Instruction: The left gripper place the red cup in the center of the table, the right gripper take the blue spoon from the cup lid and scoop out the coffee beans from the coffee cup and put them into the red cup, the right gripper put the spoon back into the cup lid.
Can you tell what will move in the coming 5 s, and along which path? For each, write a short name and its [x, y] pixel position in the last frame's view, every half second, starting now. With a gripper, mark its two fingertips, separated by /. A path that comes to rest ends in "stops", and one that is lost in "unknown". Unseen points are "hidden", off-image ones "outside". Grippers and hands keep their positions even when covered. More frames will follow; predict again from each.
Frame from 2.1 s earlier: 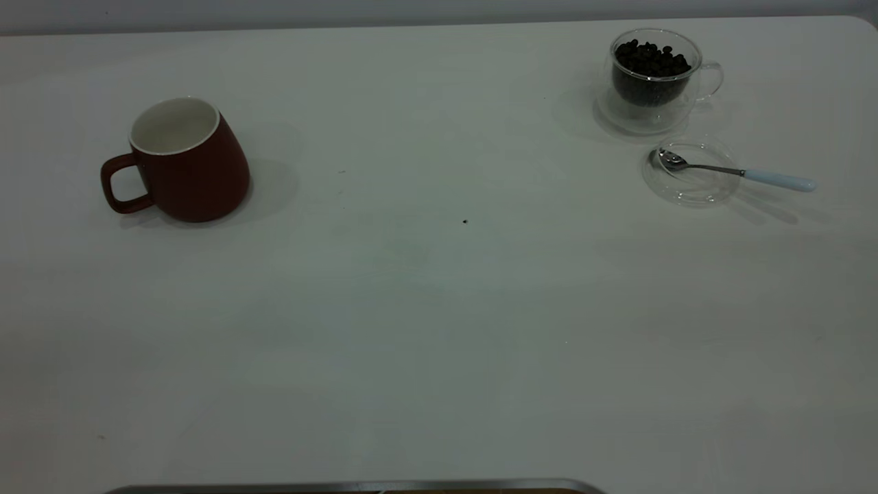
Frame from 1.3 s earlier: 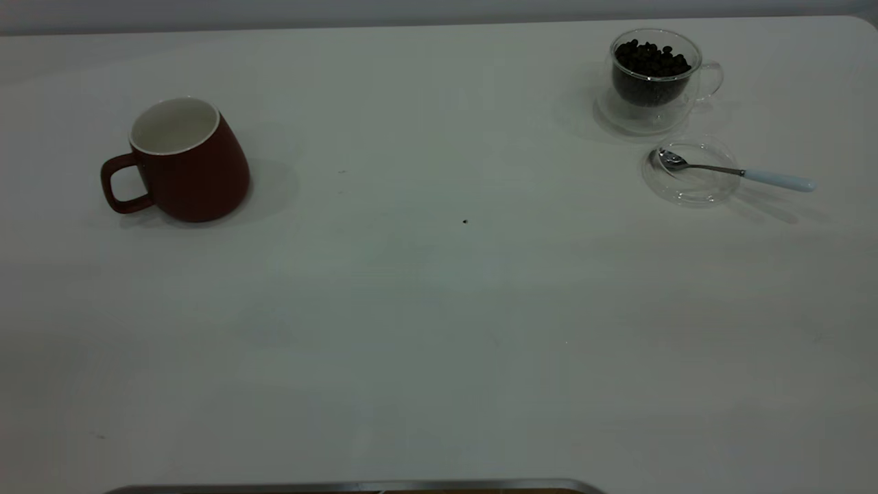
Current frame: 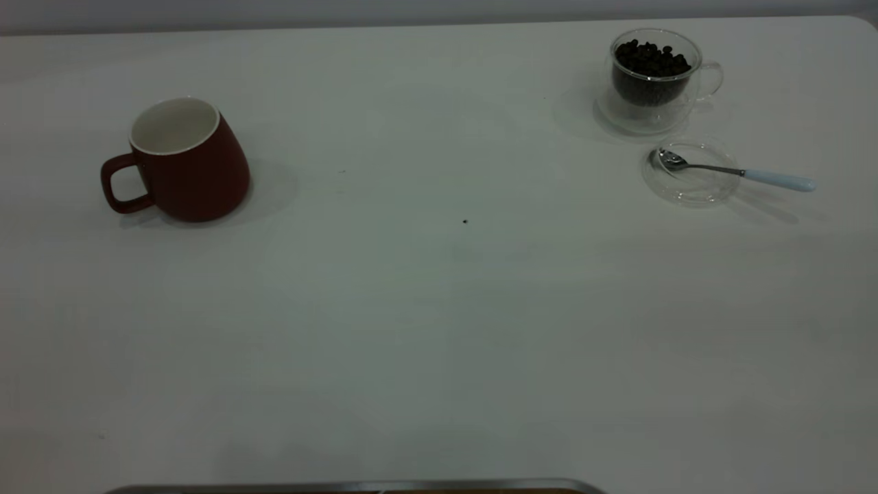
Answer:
robot's left gripper: outside outside outside/[42, 129] [12, 74]/[57, 101] outside outside/[75, 9] outside outside/[26, 202] [38, 147]/[68, 184] [94, 167]/[117, 202] [125, 173]/[146, 209]

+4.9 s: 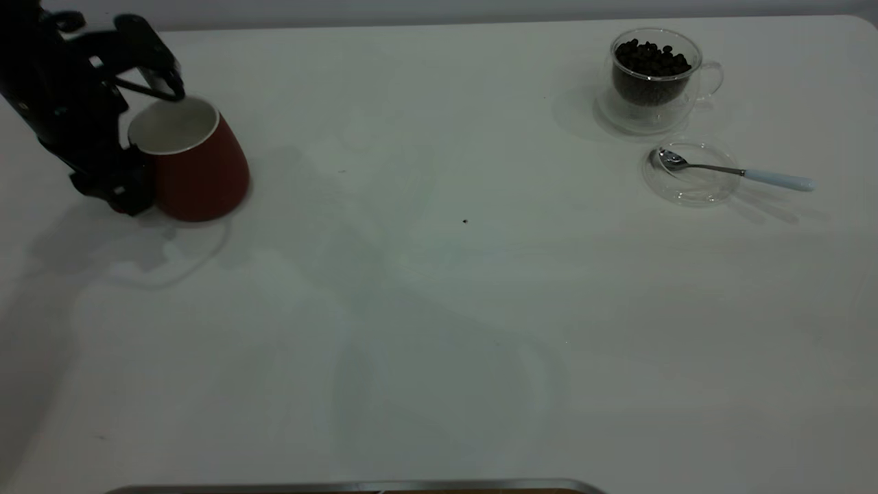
red cup: [181, 159] [189, 151] [201, 144] [217, 138] [241, 136] [277, 136] [313, 137] [342, 133] [367, 125] [382, 123] [394, 123]
robot's left gripper: [118, 169]/[141, 205] [132, 160]/[152, 198] [153, 145]/[161, 190] [175, 135]/[180, 182] [198, 128]/[200, 177] [239, 126]/[239, 176] [273, 134]/[276, 183] [306, 125]/[312, 175] [321, 114]/[328, 165] [347, 109]/[355, 160] [360, 104]/[370, 155]

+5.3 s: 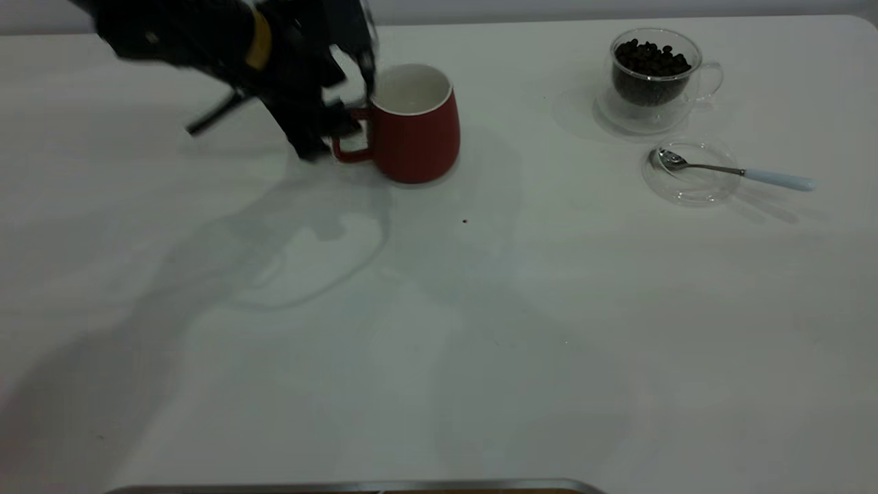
robot's left gripper: [342, 87]/[357, 137] [324, 22]/[344, 74] outside outside outside outside outside outside stops

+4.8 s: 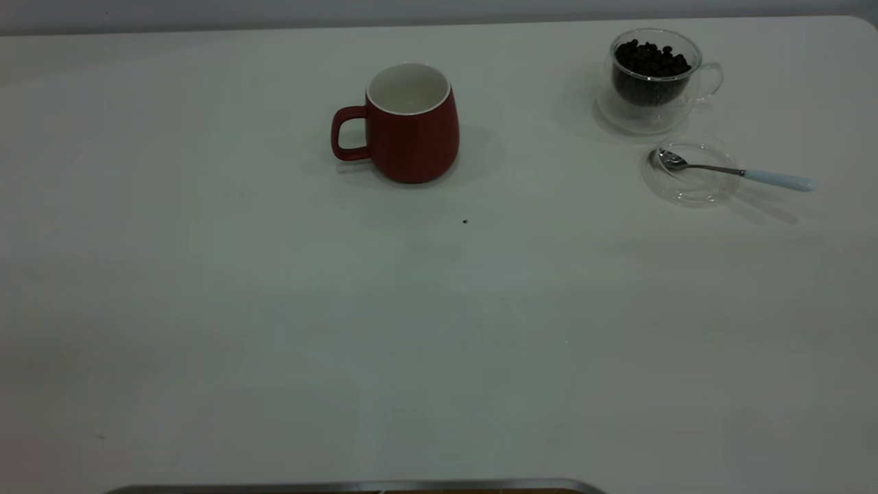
robot's right gripper: outside outside outside [815, 81]/outside [799, 92]/[854, 114] [797, 113]/[834, 151] [781, 165]/[815, 205] [775, 163]/[802, 205] [762, 161]/[786, 203] [751, 157]/[771, 196] [748, 165]/[767, 201]

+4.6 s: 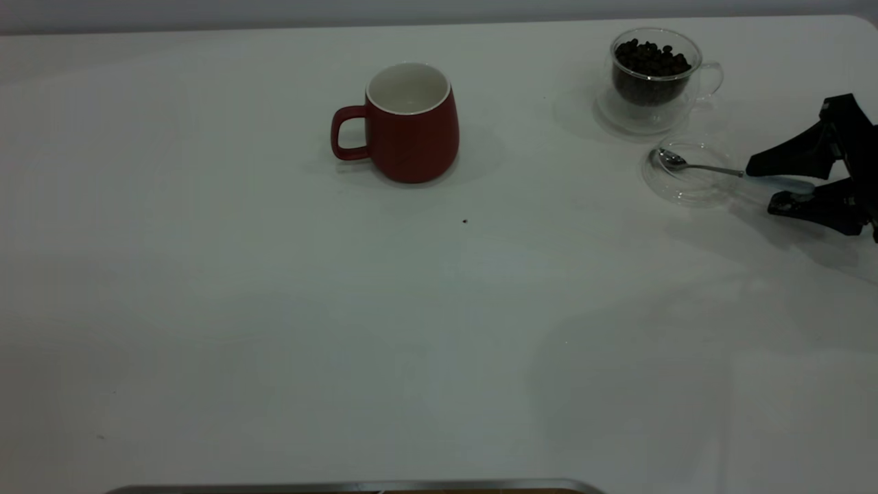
blue-handled spoon: [735, 172] [733, 172] [730, 172] [727, 173] [724, 174] [724, 172] [738, 144] [761, 102] [741, 15] [740, 47] [712, 55]
robot's right gripper: [748, 165]/[768, 202] [748, 168]/[765, 201] [751, 180]/[760, 197] [749, 184]/[755, 197] [745, 185]/[749, 193] [743, 192]/[747, 199] [761, 170]/[766, 177] [794, 124]/[799, 130] [767, 24]/[774, 28] [759, 53]/[768, 55] [733, 61]/[741, 63]

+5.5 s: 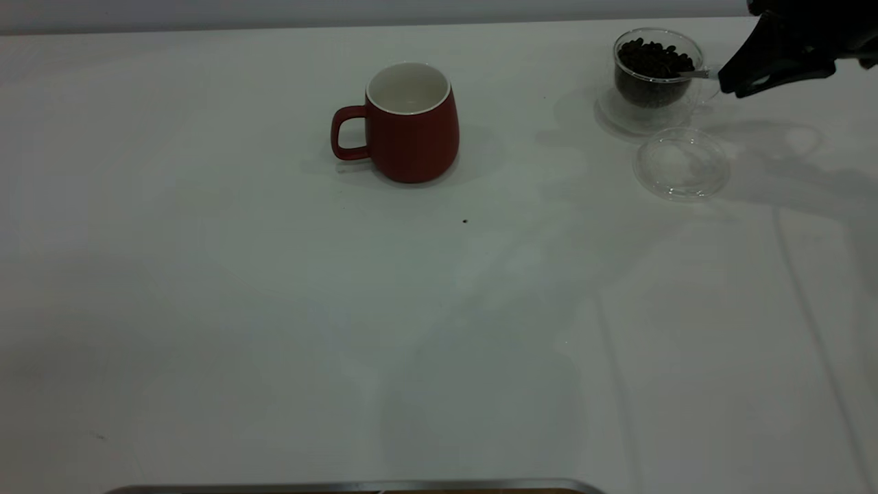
blue-handled spoon: [704, 74] [697, 80] [696, 81] [694, 82] [683, 83] [679, 83] [687, 77] [681, 79] [683, 74] [689, 70] [694, 67]
robot's right gripper: [724, 83]/[732, 86] [717, 87]/[725, 92] [708, 82]/[715, 87] [715, 87]/[722, 93] [705, 87]/[712, 94] [697, 87]/[703, 95] [710, 79]/[716, 88] [699, 83]/[703, 92] [706, 77]/[711, 86] [707, 73]/[710, 82] [717, 69]/[720, 79]

